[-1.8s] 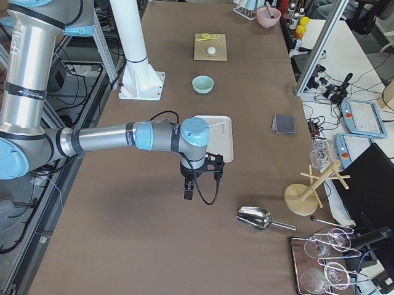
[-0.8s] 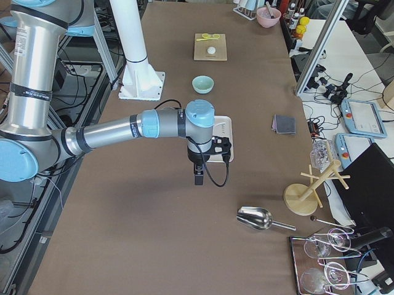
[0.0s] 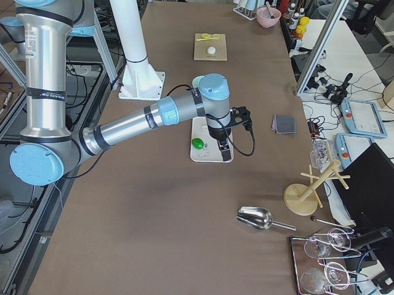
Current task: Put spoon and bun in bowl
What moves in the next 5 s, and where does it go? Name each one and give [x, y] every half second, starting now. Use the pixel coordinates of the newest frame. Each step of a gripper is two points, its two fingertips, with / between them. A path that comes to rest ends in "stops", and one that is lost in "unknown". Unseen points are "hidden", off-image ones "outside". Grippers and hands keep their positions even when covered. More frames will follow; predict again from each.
white spoon: [212, 126] [212, 126] [212, 126] [212, 126] [212, 126] [212, 126] [213, 122] [216, 108] [216, 98] [212, 93] [208, 89]
robot's right gripper: [223, 136]/[230, 154] [225, 135]/[234, 151] [229, 117]/[236, 130] [218, 116]/[224, 126] [214, 119]/[220, 129] [215, 121]/[218, 127] [216, 122]/[217, 124] [220, 113]/[221, 115] [221, 90]/[221, 92] [214, 80]/[213, 82] [212, 80]/[211, 82]

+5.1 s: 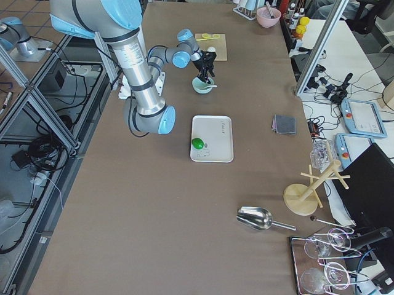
white round bun: [211, 50] hidden hidden hidden hidden [211, 50] [211, 50] [211, 50] [211, 51] [213, 54] [207, 66]
robot's left gripper: outside/[231, 2] outside/[231, 4] [227, 13]/[225, 18] [217, 33]/[216, 39] [216, 43]/[214, 50] [213, 46]/[211, 53] [211, 48]/[209, 54] [211, 50]/[209, 55] [211, 51]/[210, 53] [213, 55]/[213, 56] [206, 69]/[206, 70]
robot's right gripper: [213, 78]/[210, 83] [219, 69]/[215, 80] [229, 83]/[229, 95] [231, 109]/[236, 124] [227, 125]/[233, 142] stops

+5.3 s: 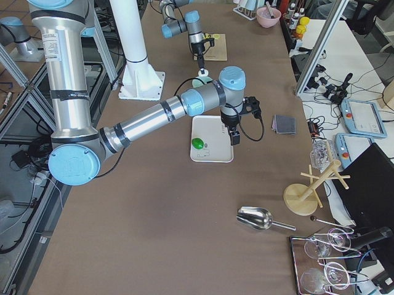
white round bun: [203, 73] [203, 82] stops
robot's left gripper: [203, 73]/[203, 74] [206, 67]/[205, 71] [222, 44]/[220, 50] [228, 11]/[224, 16] outside outside stops
robot's right gripper: [227, 127]/[233, 144] [227, 127]/[233, 144] [225, 135]/[230, 152] [213, 157]/[215, 175] [204, 171]/[206, 191] [201, 176]/[202, 196] [201, 176]/[201, 197] [201, 174]/[201, 195] [197, 177]/[197, 198] [194, 181]/[194, 202] [194, 182]/[193, 203]

